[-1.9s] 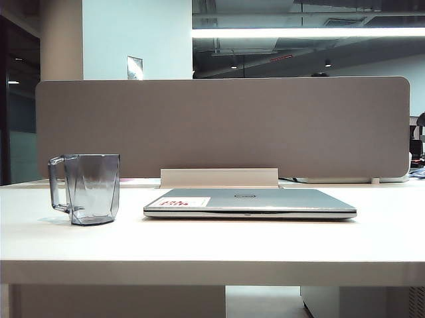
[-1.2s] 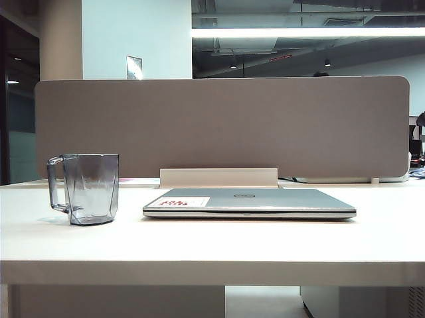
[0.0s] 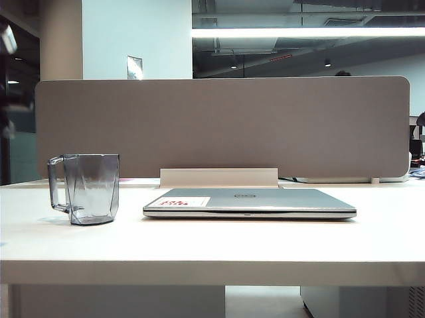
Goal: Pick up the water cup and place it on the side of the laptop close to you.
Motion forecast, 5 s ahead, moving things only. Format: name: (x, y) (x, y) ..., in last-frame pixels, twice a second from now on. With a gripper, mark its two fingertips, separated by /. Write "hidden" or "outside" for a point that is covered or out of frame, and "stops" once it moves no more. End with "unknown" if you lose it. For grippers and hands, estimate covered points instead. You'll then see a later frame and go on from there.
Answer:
clear plastic cup with handle: (88, 189) (88, 189) (88, 189) (88, 189) (89, 189) (92, 188) (115, 173) (172, 167) (220, 155) (239, 160) (255, 165)
robot's left gripper: (11, 126)/(11, 127) (29, 178)/(40, 179) (41, 195)/(55, 196) (52, 179)/(65, 181) (60, 177)/(65, 178) (62, 176)/(63, 176) (81, 170)/(83, 170) (155, 159)/(155, 159) (209, 145)/(210, 145) (234, 149)/(235, 148) (258, 156)/(258, 156)

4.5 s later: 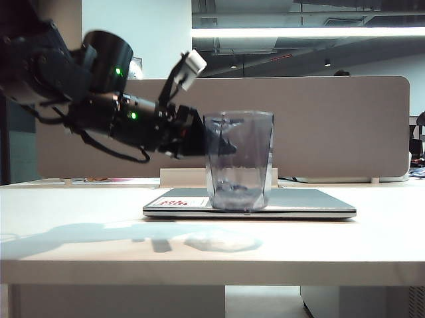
clear plastic cup with handle: (238, 160) (255, 165) (265, 184) (266, 197) stops
robot's left gripper: (234, 148)/(235, 148) (257, 156)/(258, 156) (269, 167)/(269, 167) (266, 180)/(266, 180) (264, 183)/(267, 184) (255, 187)/(261, 187) (229, 190)/(235, 189) (204, 183)/(206, 182) (199, 176)/(199, 176) (192, 167)/(193, 166) (181, 157)/(182, 157)
robot's right gripper: outside outside outside outside outside outside outside outside outside (422, 86)/(423, 87) (356, 117)/(357, 118)

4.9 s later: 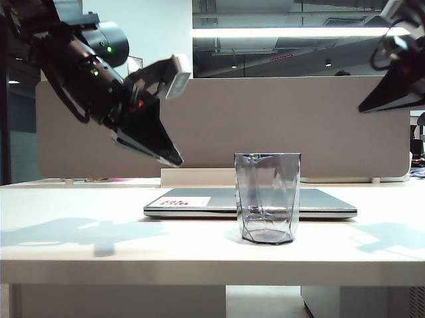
clear plastic cup with handle: (268, 197) (268, 197) (268, 197) (268, 197) (268, 197) (252, 197) (236, 197) (226, 196) (220, 196) (210, 196) (203, 196)
robot's left gripper: (182, 162)/(182, 162) (181, 152)/(181, 152) (176, 153)/(176, 153) (176, 153)/(176, 153) (170, 158)/(170, 158) (170, 159)/(170, 158) (169, 159)/(169, 159) (169, 160)/(169, 159) (169, 160)/(169, 159) (167, 161)/(167, 161) (165, 163)/(165, 162)
robot's right gripper: (362, 110)/(363, 110) (344, 153)/(345, 153) (328, 180)/(329, 180) (285, 163)/(287, 165) (271, 177)/(276, 182) (259, 194)/(263, 197) (240, 196)/(245, 198) (240, 193)/(243, 193) (232, 181)/(237, 181) (219, 178)/(224, 177) (221, 177)/(222, 177)

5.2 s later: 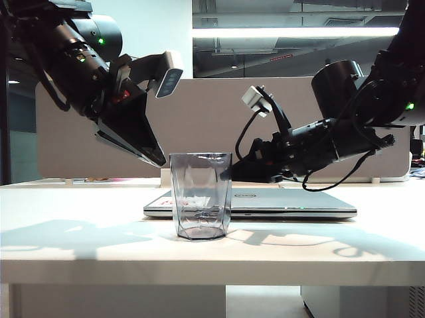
clear plastic cup with handle: (201, 195) (218, 185) (254, 171) (264, 184) (270, 183) (271, 189) (267, 194) stops
robot's right gripper: (222, 177)/(223, 177) (243, 169)/(245, 169) (293, 155)/(295, 155) (300, 166)/(302, 166) (310, 166)/(312, 167) (310, 175)/(312, 175) (306, 179)/(309, 179) (303, 178)/(311, 179) (313, 183)/(326, 184) (353, 150)/(354, 150) (403, 152)/(404, 152)

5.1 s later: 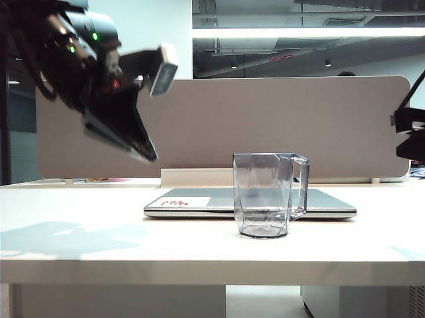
robot's left gripper: (156, 157)/(156, 157) (109, 92)/(109, 92) (47, 104)/(47, 104) (17, 121)/(18, 121) outside outside outside outside outside stops
robot's right gripper: (404, 152)/(405, 152) (412, 163)/(413, 163) (408, 173)/(409, 174) (408, 175)/(409, 175) (408, 175)/(409, 175) (408, 175)/(409, 175) (408, 175)/(409, 175) (408, 175)/(409, 175) (408, 175)/(409, 175) (421, 173)/(423, 174) outside

